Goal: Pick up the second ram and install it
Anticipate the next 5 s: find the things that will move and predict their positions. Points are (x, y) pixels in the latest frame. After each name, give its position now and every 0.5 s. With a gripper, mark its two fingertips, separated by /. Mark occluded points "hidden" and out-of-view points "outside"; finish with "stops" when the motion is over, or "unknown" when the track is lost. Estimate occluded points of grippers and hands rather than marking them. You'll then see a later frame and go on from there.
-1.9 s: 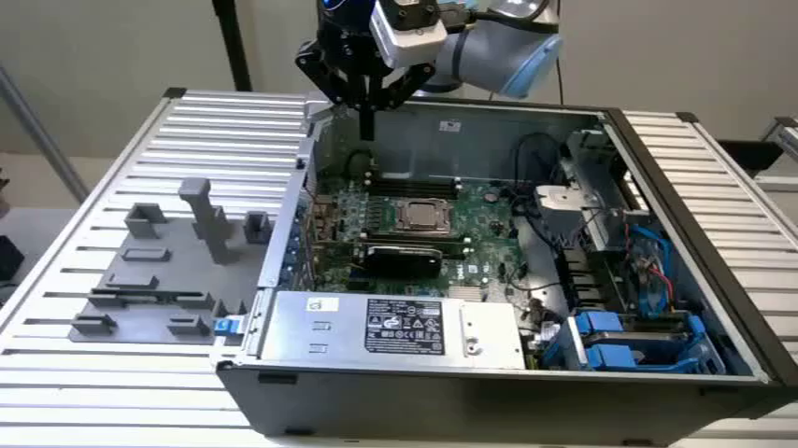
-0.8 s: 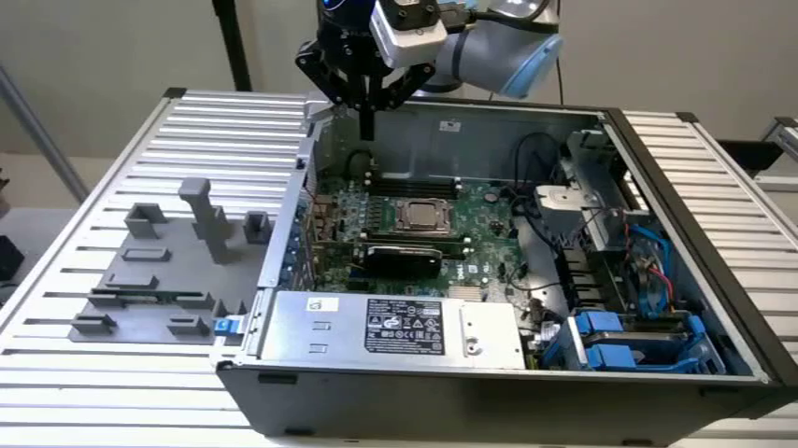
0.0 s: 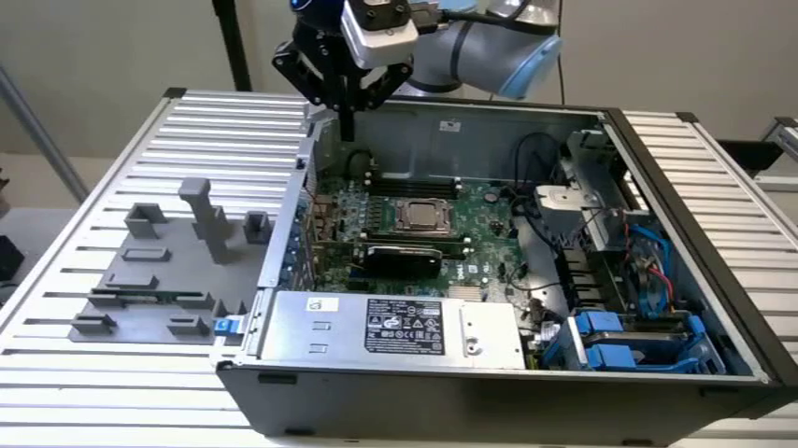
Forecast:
gripper: (346, 141)/(346, 141) (324, 142)/(324, 142) (302, 144)/(302, 144) (280, 146)/(280, 146) (256, 149)/(256, 149) (232, 152)/(232, 152) (207, 156)/(207, 156) (182, 159)/(182, 159) (159, 162)/(159, 162) (137, 167)/(137, 167) (116, 173)/(116, 173)

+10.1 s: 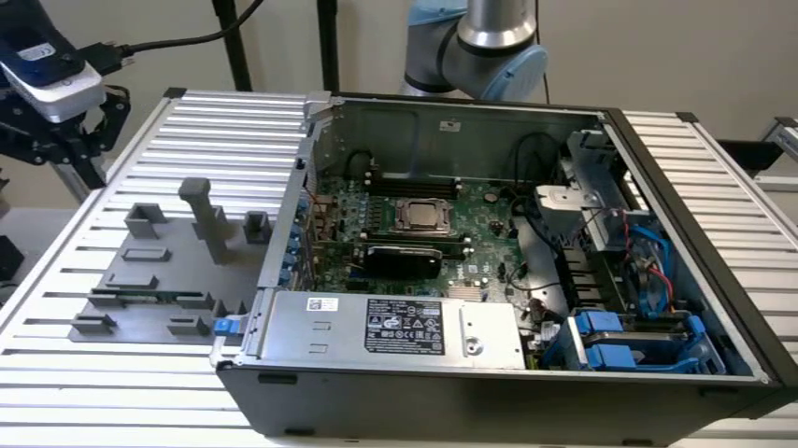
gripper: (101, 186)/(101, 186) (101, 187)/(101, 187) (101, 189)/(101, 189) (102, 191)/(102, 191) (102, 193)/(102, 193) (102, 196)/(102, 196) (103, 198)/(103, 198) (104, 200)/(104, 200) (106, 203)/(106, 203) (109, 207)/(109, 207) (112, 211)/(112, 211)

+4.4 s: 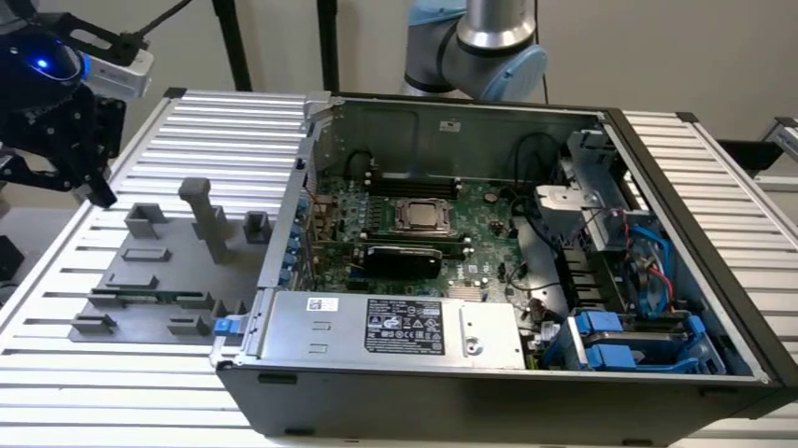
gripper: (108, 206)/(108, 206) (111, 210)/(111, 210) (114, 214)/(114, 214) (116, 218)/(116, 218) (119, 222)/(119, 222) (132, 193)/(95, 250) (135, 200)/(100, 257) (139, 205)/(105, 263) (141, 211)/(109, 268) (145, 216)/(113, 274) (147, 223)/(117, 280)

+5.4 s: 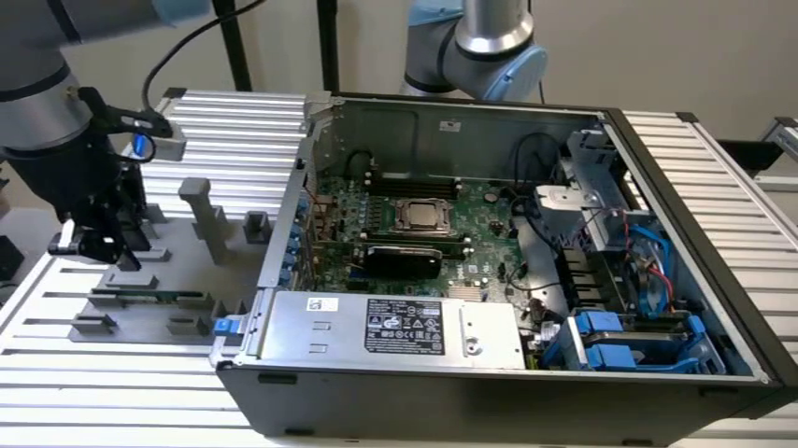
gripper: (148, 230)/(118, 288) (149, 238)/(119, 297) (151, 246)/(122, 306) (154, 251)/(126, 311) (157, 256)/(129, 315) (160, 261)/(133, 320) (161, 262)/(135, 321) (160, 263)/(132, 322) (161, 264)/(134, 322) (162, 265)/(135, 323) (154, 299)/(154, 299)

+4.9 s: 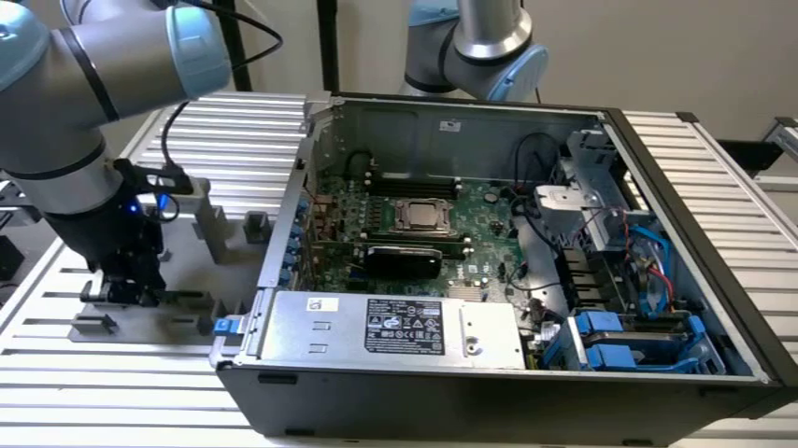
green RAM stick: (148, 296) (148, 296) (148, 296) (148, 296) (148, 296) (148, 296) (148, 295) (147, 294) (142, 285) (136, 274) (129, 262)
gripper: (154, 299)/(154, 299) (154, 299)/(154, 299) (154, 299)/(154, 299) (154, 299)/(154, 299) (154, 299)/(154, 299) (154, 299)/(154, 299) (154, 299)/(154, 299) (152, 295)/(152, 295) (146, 286)/(146, 286) (139, 275)/(139, 275) (131, 263)/(131, 263)

